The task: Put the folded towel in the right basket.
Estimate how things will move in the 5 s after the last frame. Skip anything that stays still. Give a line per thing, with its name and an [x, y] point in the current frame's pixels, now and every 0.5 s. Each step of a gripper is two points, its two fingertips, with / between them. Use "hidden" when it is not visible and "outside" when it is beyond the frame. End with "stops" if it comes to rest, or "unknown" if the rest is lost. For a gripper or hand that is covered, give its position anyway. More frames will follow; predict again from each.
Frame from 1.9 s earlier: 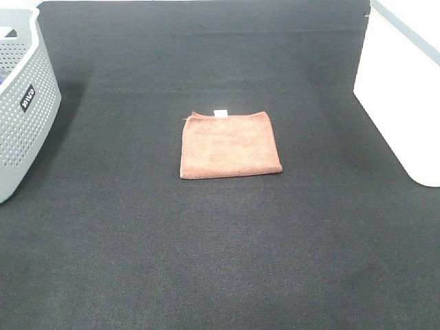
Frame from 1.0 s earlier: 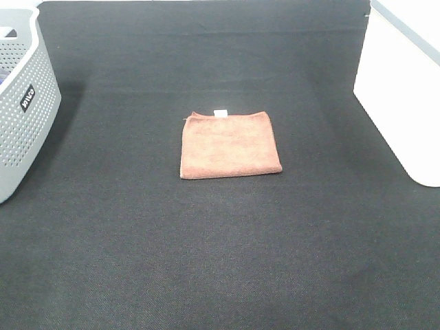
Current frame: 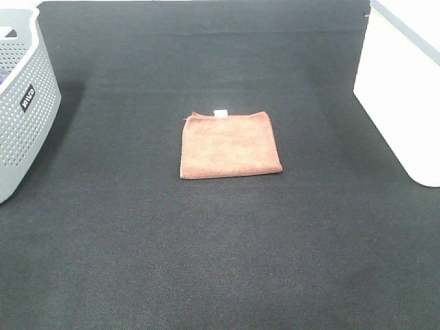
black robot gripper: outside outside outside outside outside outside outside [341, 53]/[391, 56] [271, 100]/[311, 105] [256, 125]/[291, 133] [253, 134]/[285, 140]

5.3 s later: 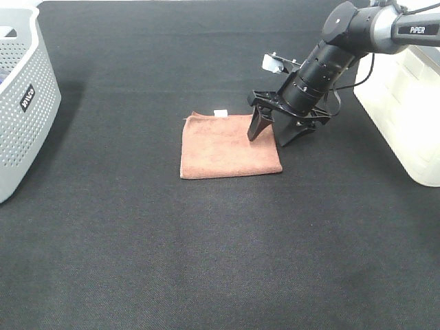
folded orange towel: [230, 146] [230, 146] [230, 141] [260, 106] [307, 12] [373, 23] [439, 33] hidden hidden hidden hidden
black robot gripper: [251, 140]/[281, 146] [256, 144]/[272, 142] [257, 129]/[267, 126] [265, 78]/[272, 75] outside outside outside outside outside outside outside

